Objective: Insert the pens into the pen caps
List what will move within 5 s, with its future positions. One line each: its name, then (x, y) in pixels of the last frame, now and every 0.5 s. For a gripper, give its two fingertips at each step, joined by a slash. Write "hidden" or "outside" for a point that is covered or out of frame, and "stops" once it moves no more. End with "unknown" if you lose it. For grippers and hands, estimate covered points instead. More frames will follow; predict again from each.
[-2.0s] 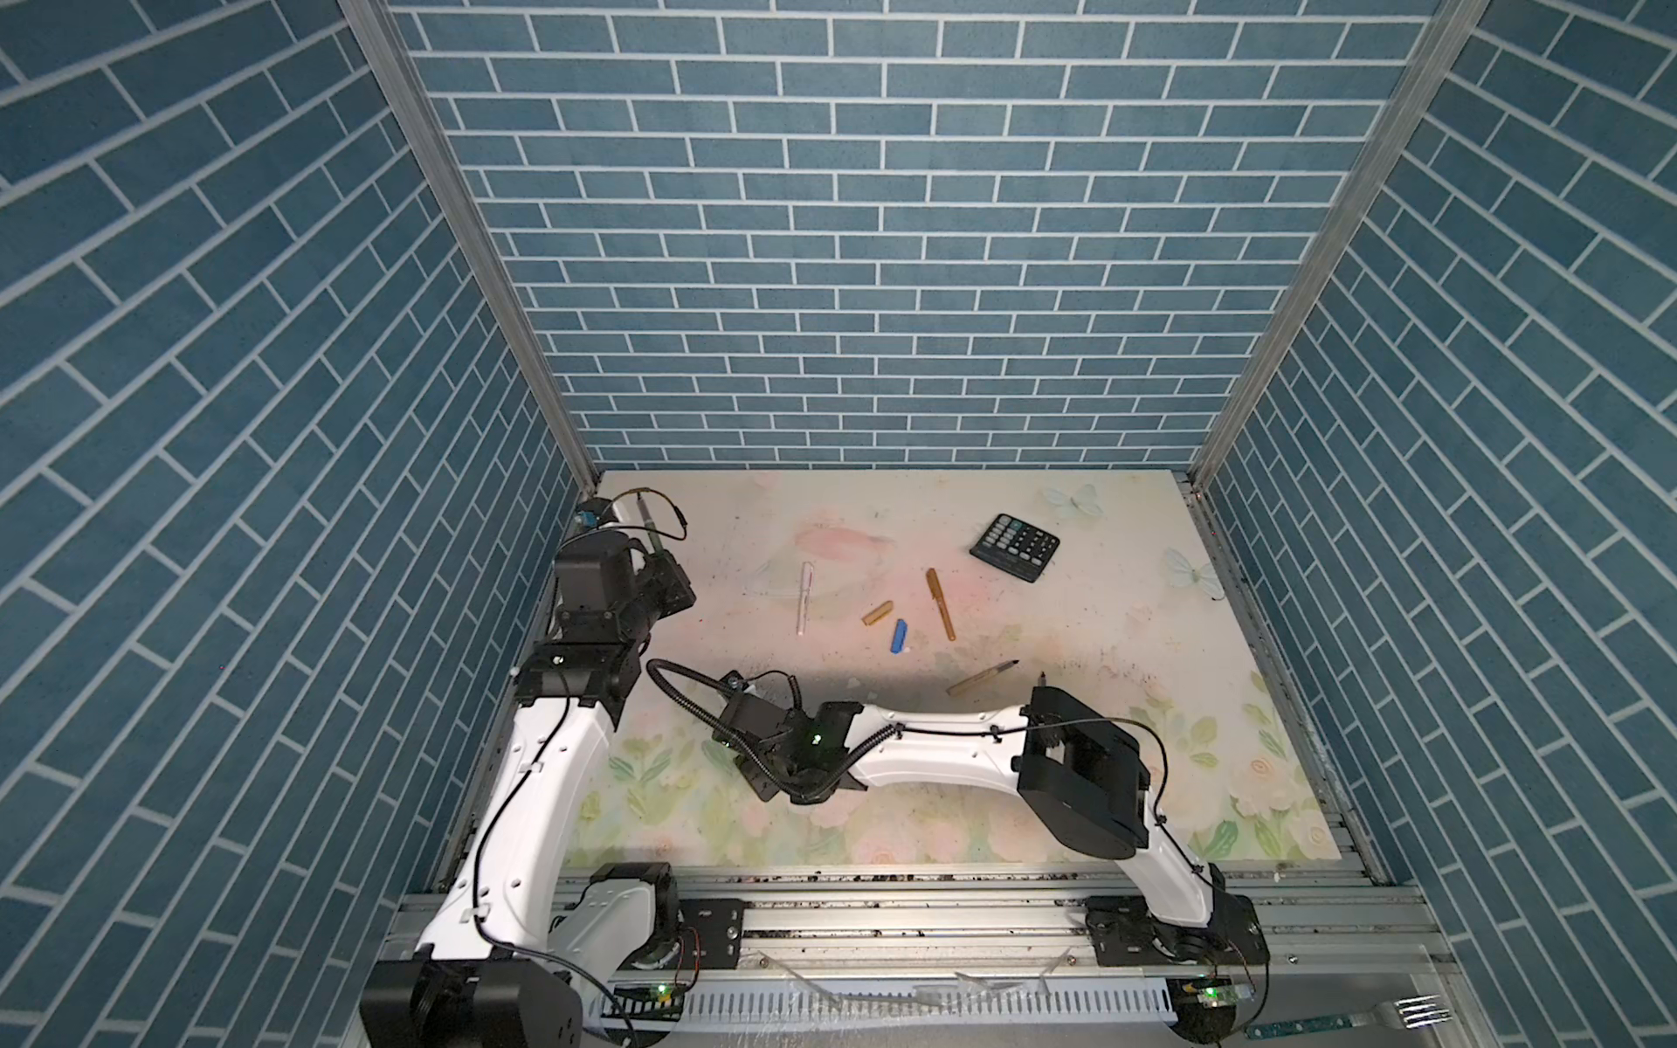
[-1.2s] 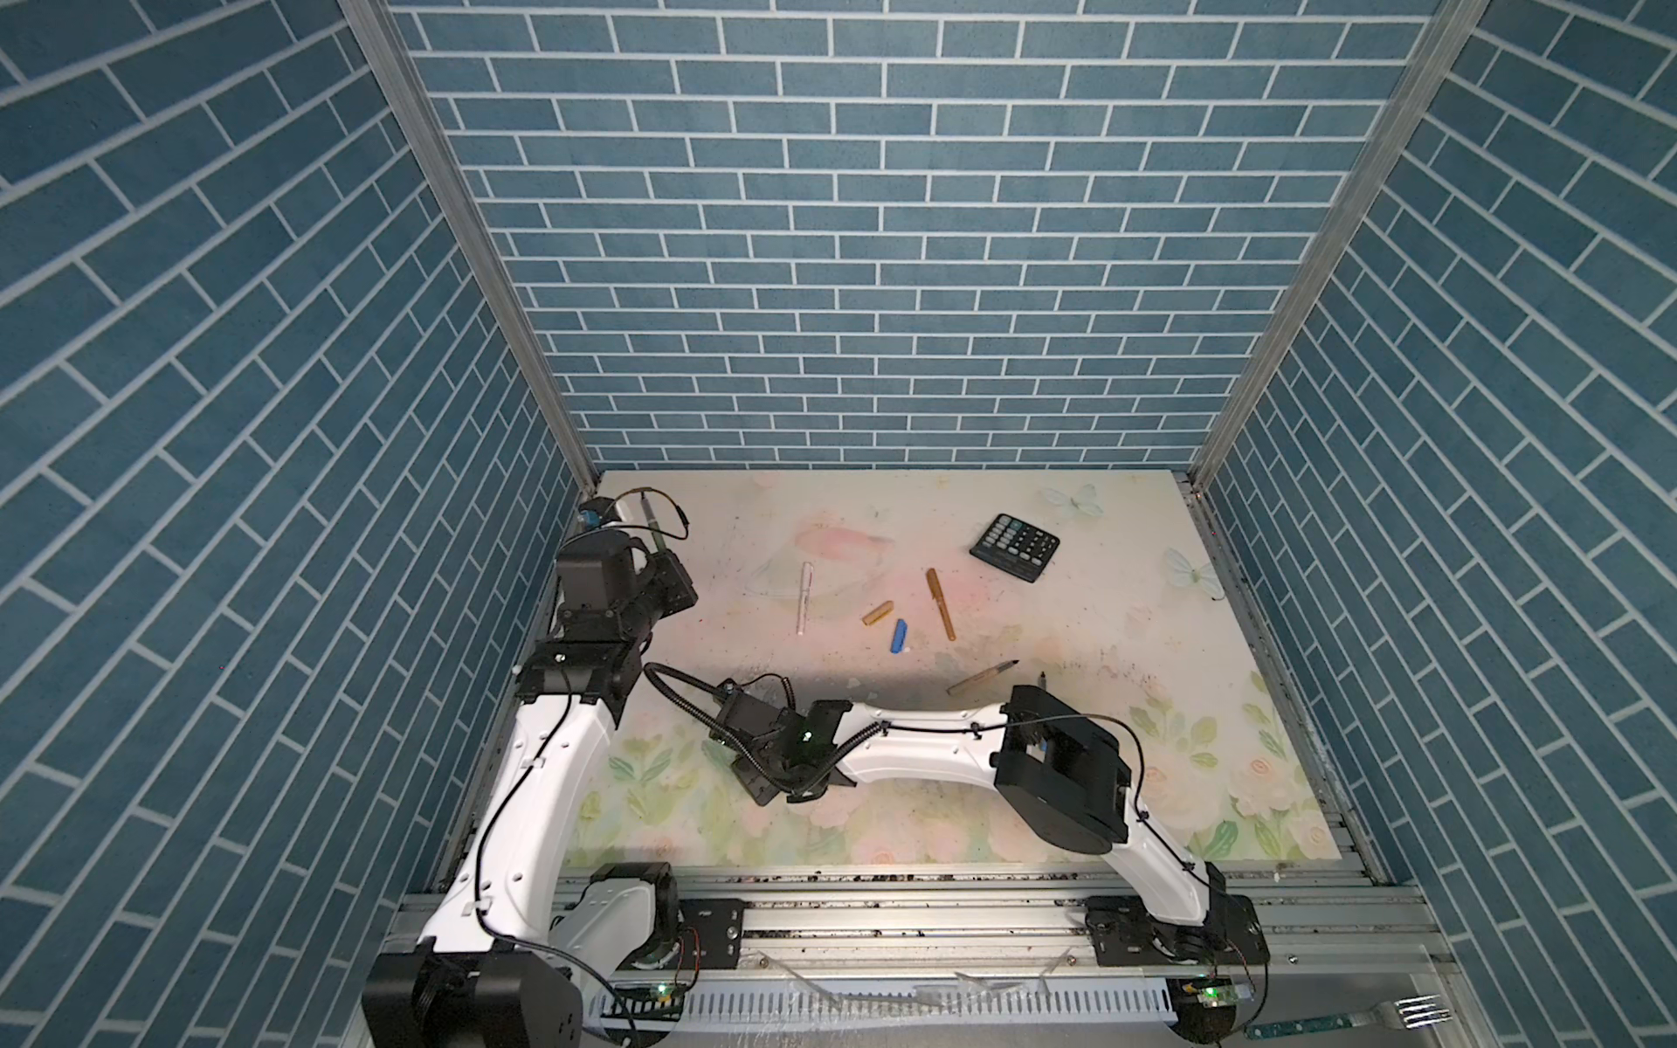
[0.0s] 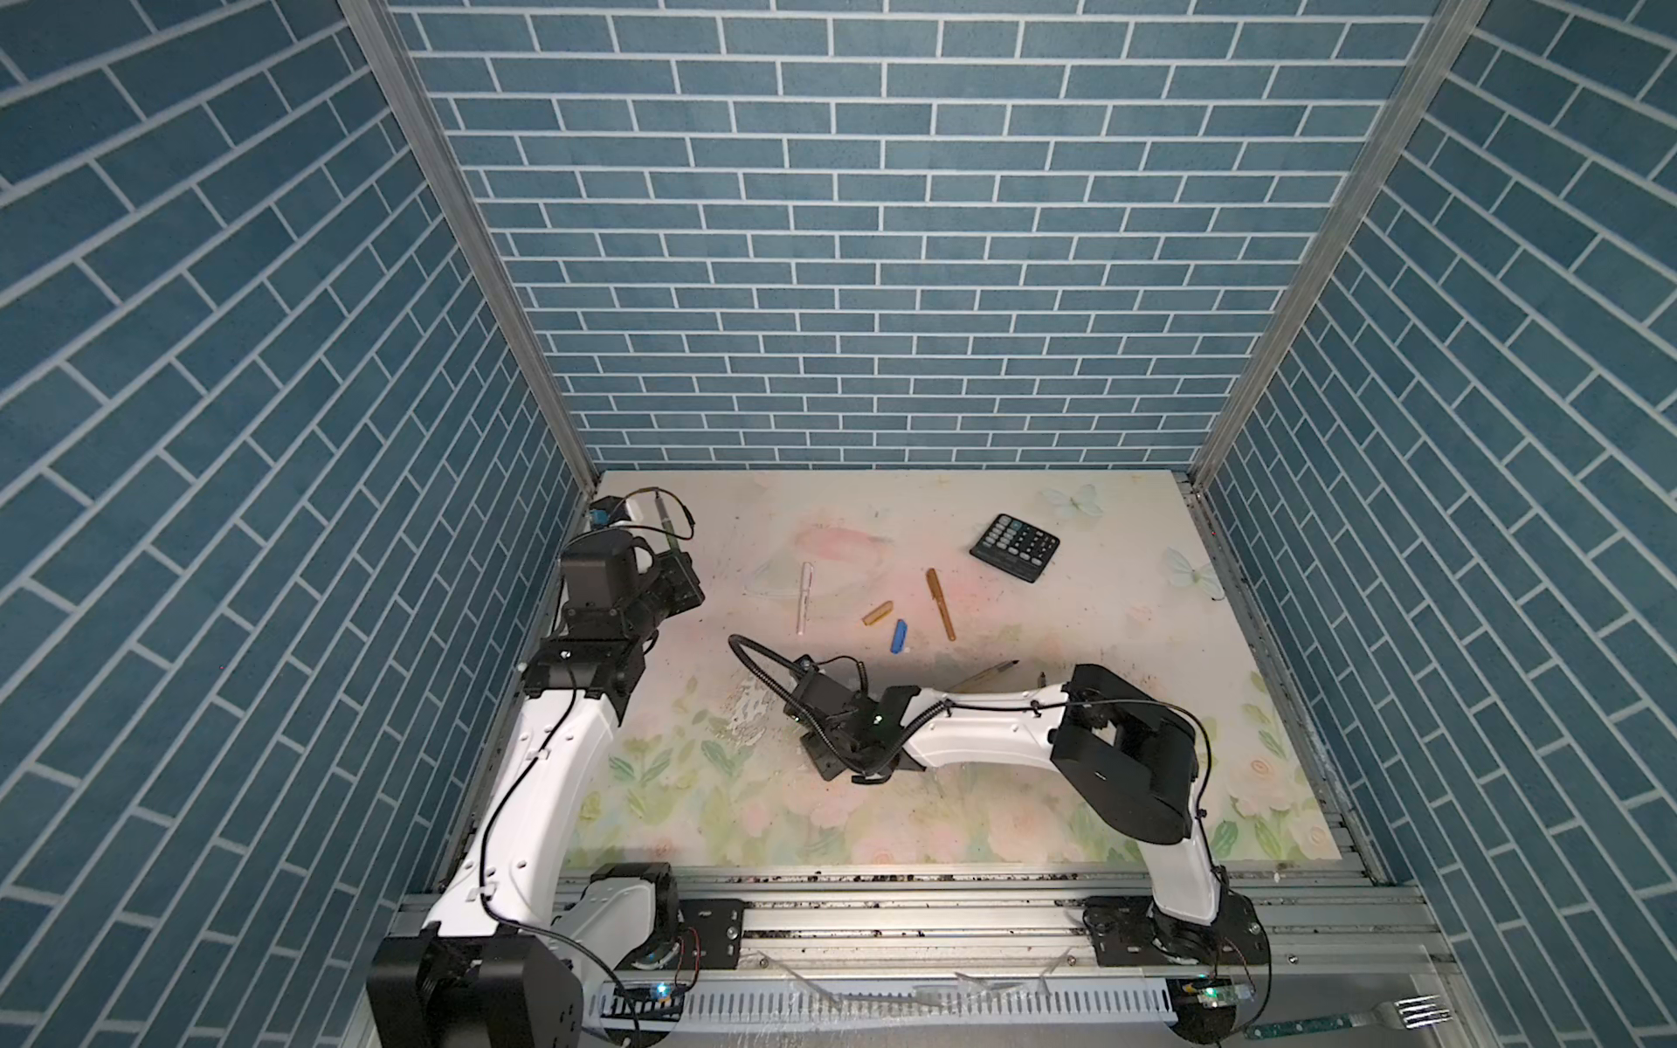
green pen: (666, 529) (702, 527) (719, 527) (724, 527) (727, 527) (757, 527) stops
robot's left gripper: (682, 560)/(688, 557) (718, 560)/(724, 558) (734, 562)/(739, 560) (737, 561)/(742, 560) (738, 561)/(743, 560) (765, 564)/(771, 564) stops
robot's right gripper: (821, 736)/(830, 730) (859, 741)/(881, 726) (864, 744)/(886, 729) (865, 717)/(887, 704) (857, 708)/(873, 700) (854, 722)/(862, 718) (843, 717)/(853, 711) (835, 724)/(848, 715) stops

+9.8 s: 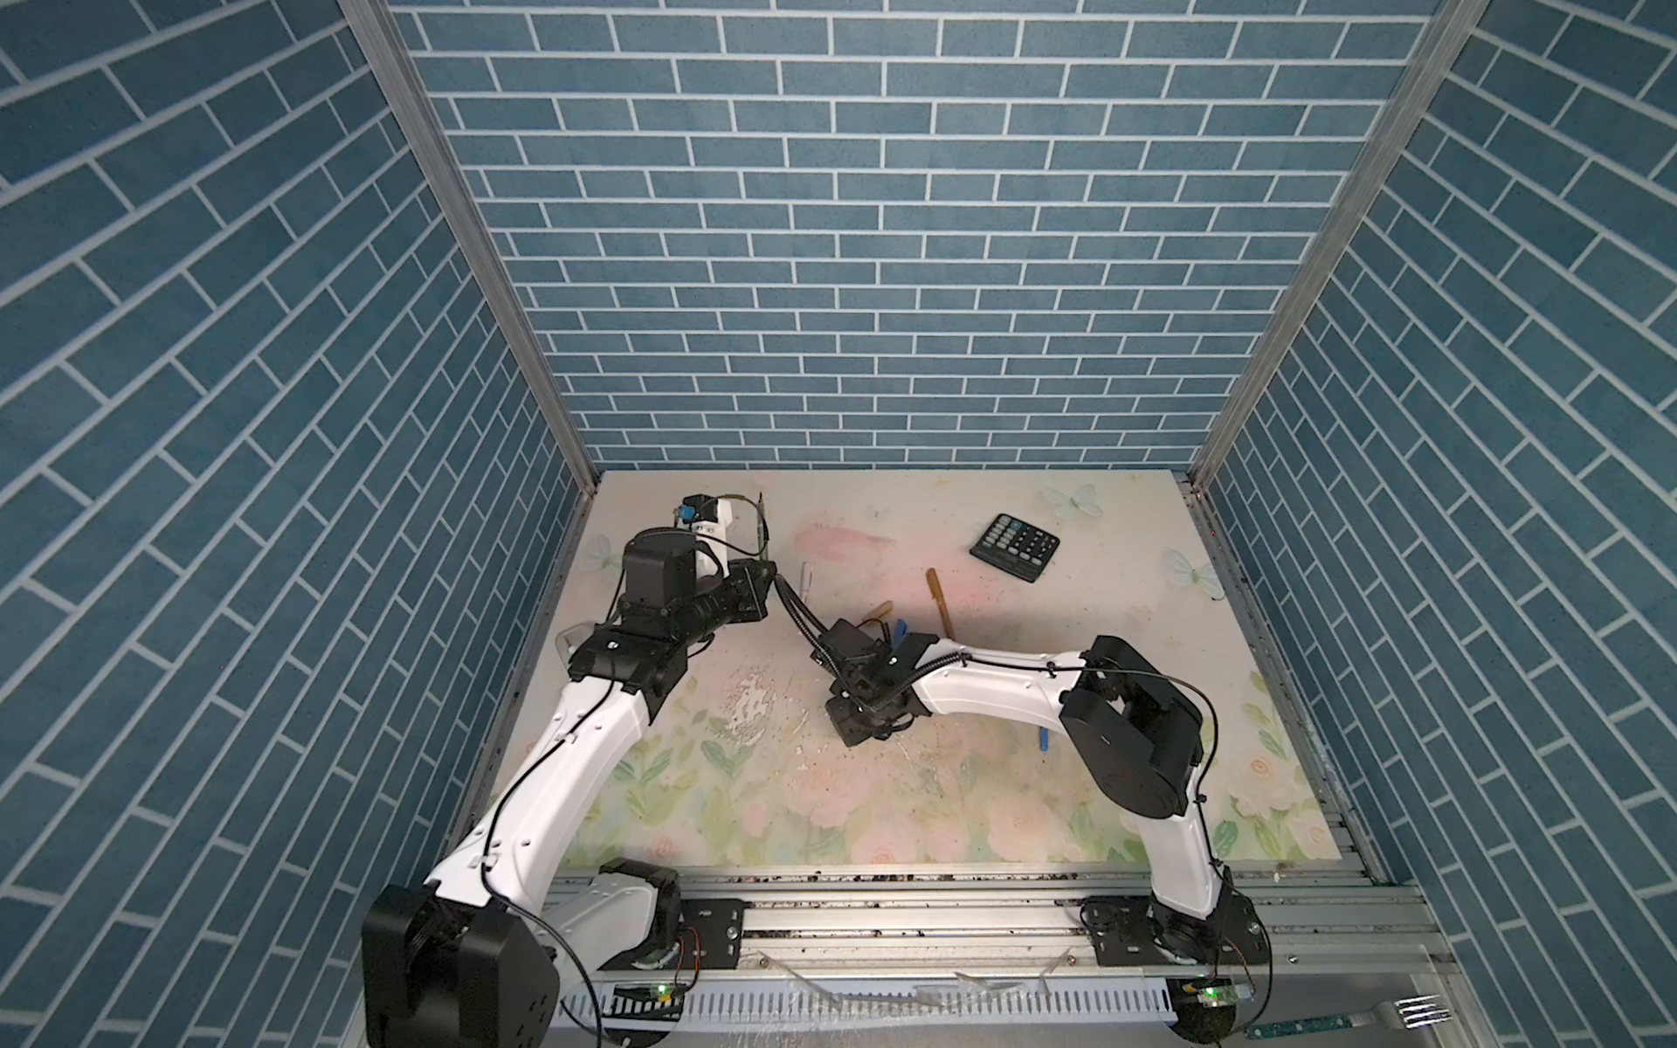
green pen: (763, 529) (763, 529) (765, 529) (765, 529) (788, 535) (818, 542) (883, 584) (911, 602) stops
green pen cap: hidden hidden hidden hidden hidden (912, 645) (940, 566) (950, 531) (950, 525) (941, 527) (933, 534)
robot's left gripper: (770, 568)/(776, 567) (771, 568)/(776, 567) (772, 568)/(777, 568) (772, 569)/(777, 568) (774, 569)/(779, 568) (823, 580)/(828, 582) (896, 629)/(901, 634) stops
robot's right gripper: (846, 724)/(856, 719) (844, 721)/(857, 714) (847, 717)/(857, 712) (849, 718)/(857, 714) (853, 712)/(859, 709) (907, 656)/(914, 653) (945, 559)/(953, 557) (943, 538)/(950, 536) (942, 532)/(948, 531) (931, 538)/(936, 536) (925, 544)/(930, 543)

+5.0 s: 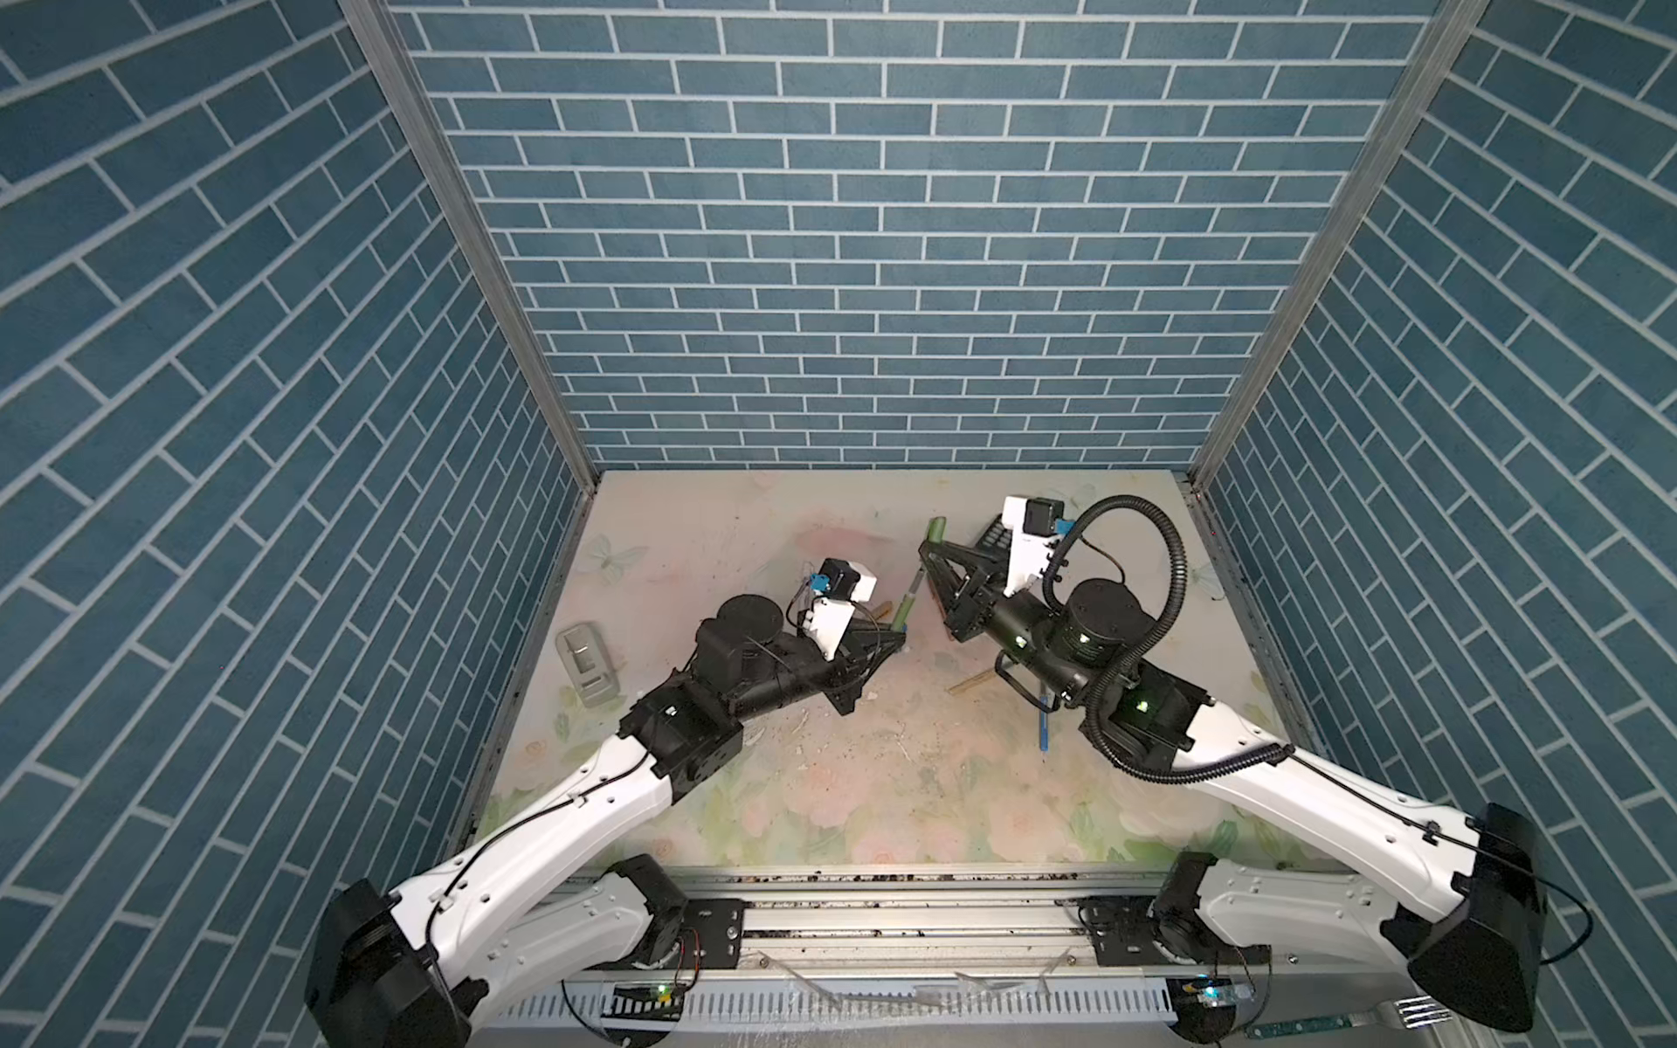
green pen: (909, 600) (899, 600) (879, 600) (873, 581) (875, 576) (873, 581) (873, 581) (873, 580) (877, 576) (884, 569) (890, 560)
green pen cap: (933, 534) (913, 547) (887, 555) (881, 540) (880, 537) (878, 541) (880, 542) (880, 542) (885, 539) (893, 532) (900, 523)
robot's left gripper: (900, 633)/(905, 638) (894, 635)/(899, 640) (874, 632)/(879, 635) (873, 615)/(878, 618) (873, 612)/(878, 616) (872, 618)/(877, 622) (872, 620)/(877, 624) (869, 619)/(874, 622) (871, 605)/(876, 608) (875, 605)/(881, 608) (881, 592)/(887, 595)
robot's right gripper: (925, 544)/(930, 543) (905, 559)/(909, 558) (875, 571)/(879, 570) (875, 607)/(890, 602) (912, 552)/(928, 548) (885, 517)/(899, 513) (879, 525)/(890, 522) (875, 530)/(880, 529) (887, 523)/(891, 522) (894, 526)/(898, 525) (900, 515)/(903, 514)

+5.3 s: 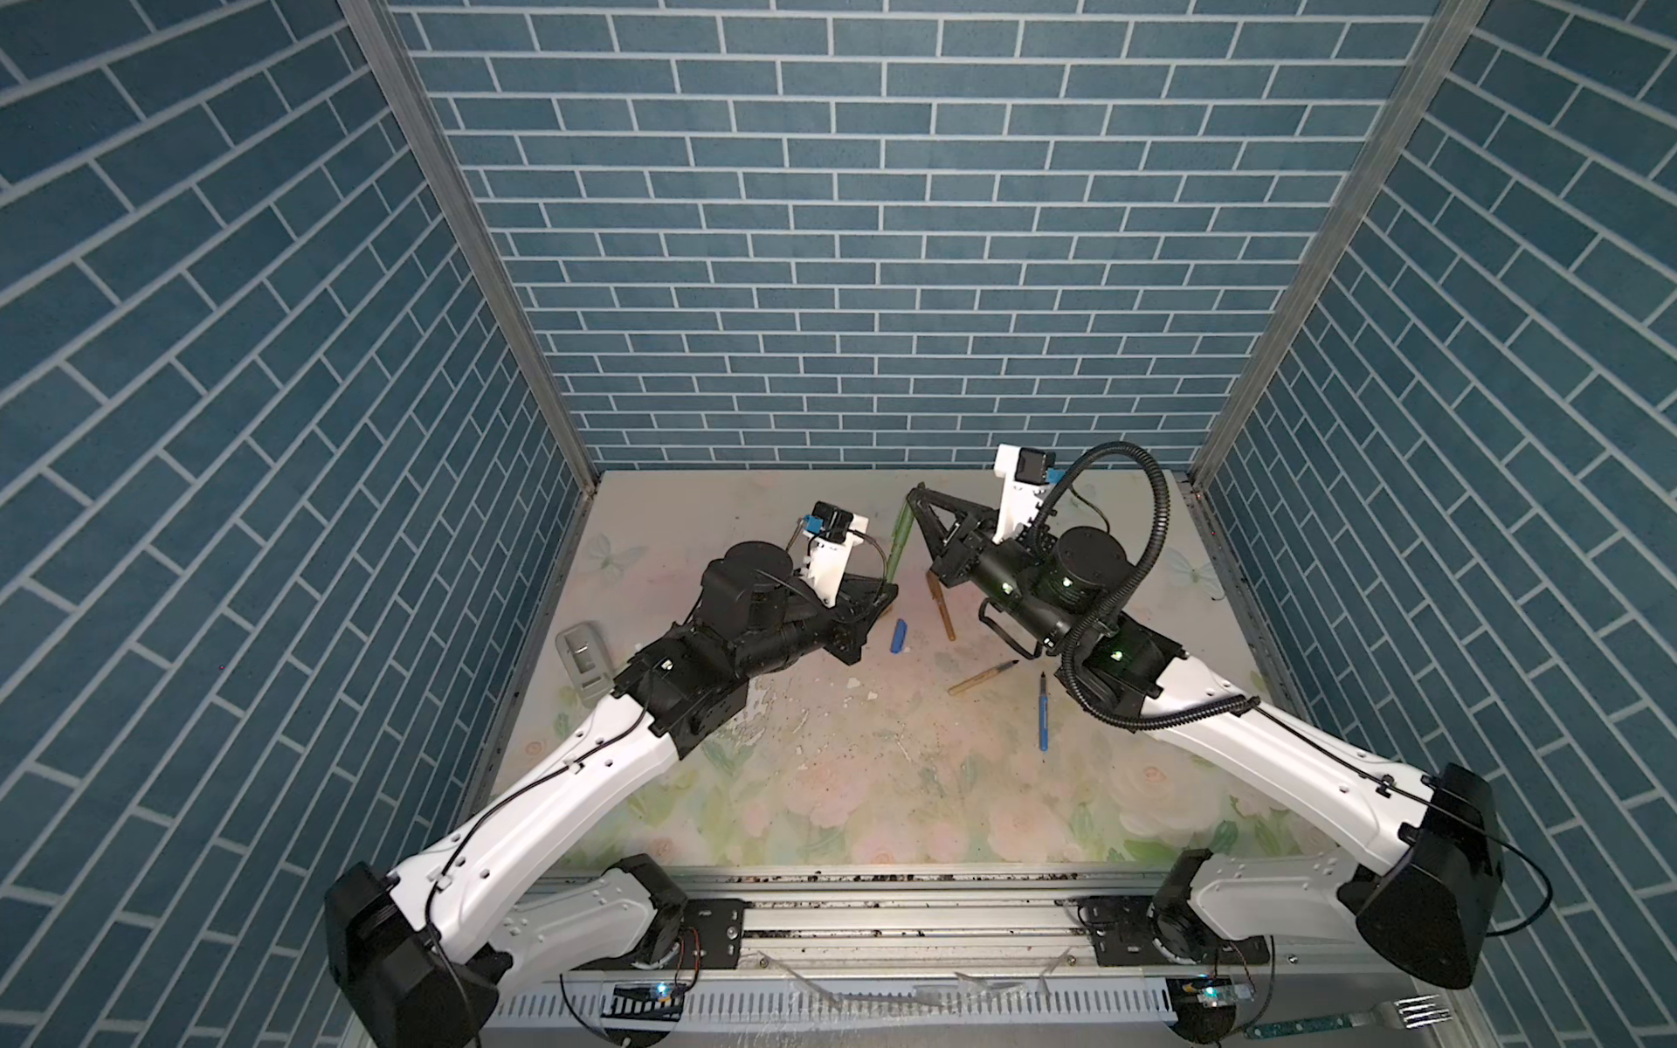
green pen: (896, 550) (875, 546) (835, 550) (752, 582) hidden hidden hidden (776, 621) stops
green pen cap: (907, 514) (882, 509) (837, 508) (749, 540) hidden hidden hidden hidden (776, 592) stops
robot's left gripper: (888, 580)/(893, 583) (895, 580)/(901, 583) (839, 588)/(845, 590) (757, 618)/(765, 618) (735, 611)/(741, 609) (769, 615)/(774, 614) (771, 625)/(783, 625) (773, 610)/(790, 610) (867, 616)/(886, 622) (975, 667)/(990, 682) (962, 676)/(973, 687)
robot's right gripper: (906, 504)/(909, 504) (913, 505)/(917, 505) (946, 508)/(970, 498) (1006, 609)/(1035, 603) (1007, 582)/(1030, 583) (998, 592)/(1018, 596) (1001, 604)/(1022, 609) (1016, 603)/(1037, 608) (1055, 650)/(1070, 654) (1088, 666)/(1102, 672) (1090, 665)/(1104, 671)

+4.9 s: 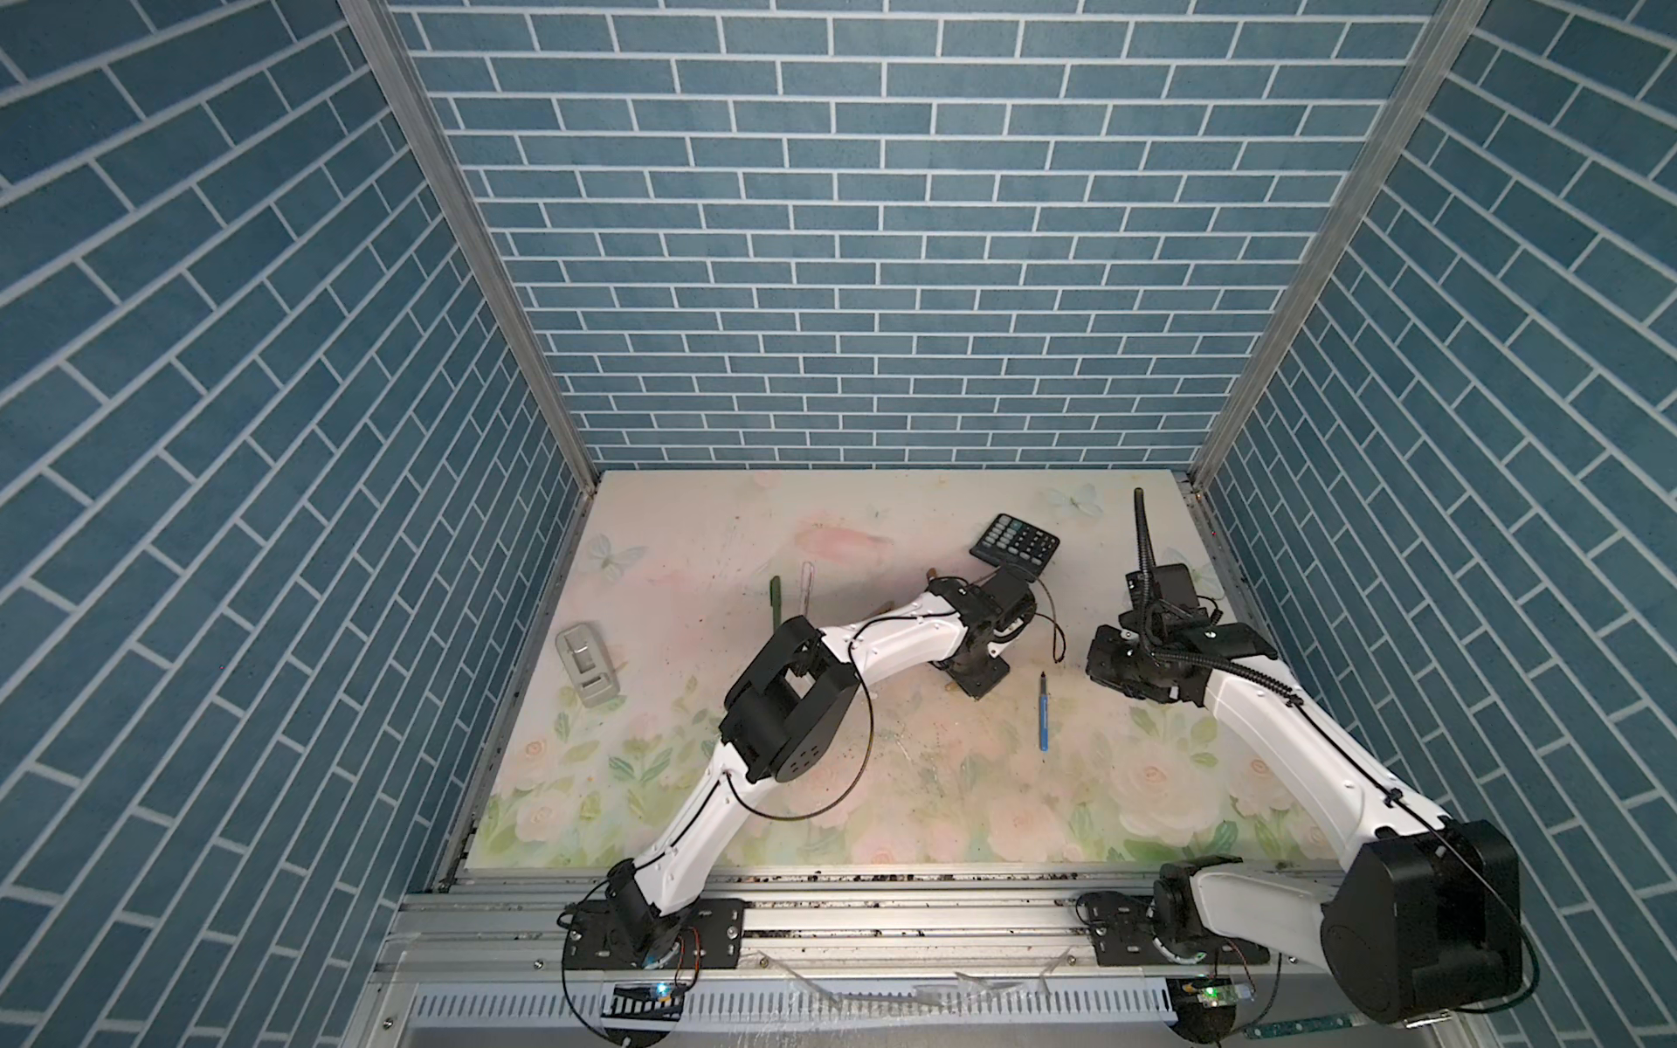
tan pen: hidden hidden hidden (922, 605) (923, 600) (924, 603) (918, 603) (831, 594) (784, 603) stops
robot's left gripper: (966, 671)/(978, 683) (953, 687)/(956, 690) (955, 643)/(959, 647) (913, 637)/(917, 639) (920, 635)/(925, 637) (922, 637)/(939, 644) (923, 639)/(928, 641) (831, 634)/(837, 635) (797, 643)/(803, 644) stops
robot's right gripper: (1090, 665)/(1105, 671) (1088, 664)/(1103, 670) (1061, 621)/(1082, 631) (939, 586)/(960, 589) (921, 589)/(927, 590) (922, 589)/(925, 590) (918, 590)/(922, 591) (919, 553)/(936, 558) (884, 593)/(902, 599) (879, 598)/(901, 605) (860, 600)/(879, 606)

